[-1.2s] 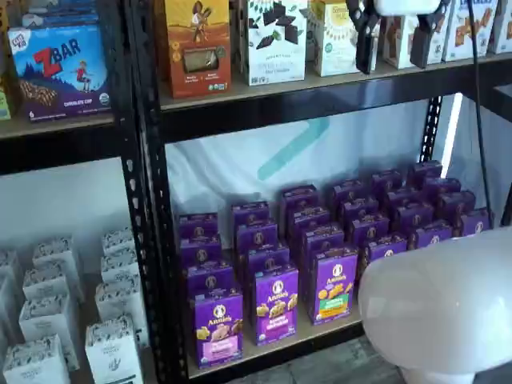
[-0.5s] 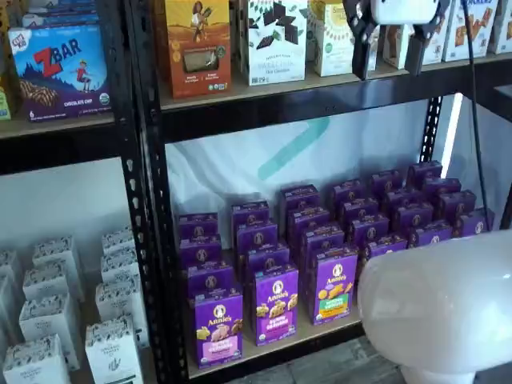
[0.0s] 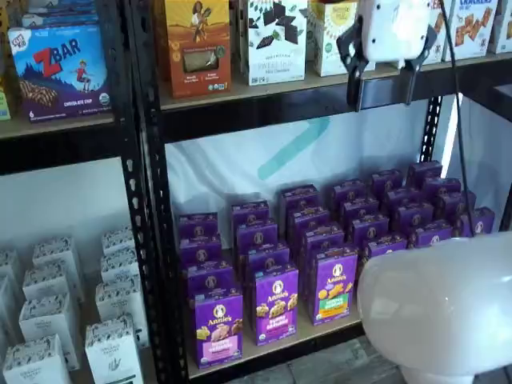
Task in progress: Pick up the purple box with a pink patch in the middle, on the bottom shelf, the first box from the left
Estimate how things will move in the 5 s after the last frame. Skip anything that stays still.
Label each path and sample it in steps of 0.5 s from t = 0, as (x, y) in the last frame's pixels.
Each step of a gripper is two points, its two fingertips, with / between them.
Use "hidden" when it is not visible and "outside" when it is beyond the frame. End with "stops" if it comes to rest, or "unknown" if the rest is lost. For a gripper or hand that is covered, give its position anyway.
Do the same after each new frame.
white robot gripper with black fingers: (355, 110)/(406, 104) (343, 148)/(390, 140) (330, 178)/(374, 171) (318, 202)/(360, 195) (306, 224)/(346, 215) (294, 241)/(333, 232) (284, 250)/(322, 241) (275, 257)/(311, 248) (266, 263)/(302, 255) (258, 269)/(294, 260) (250, 275)/(286, 266)

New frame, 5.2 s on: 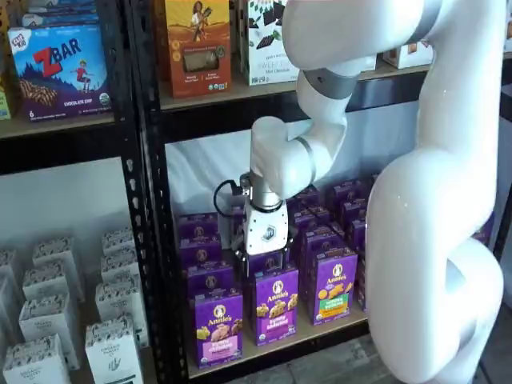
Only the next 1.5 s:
white robot gripper with black fingers: (246, 277)/(282, 268) (241, 277)/(274, 269) (235, 281)/(269, 273) (228, 282)/(261, 274)

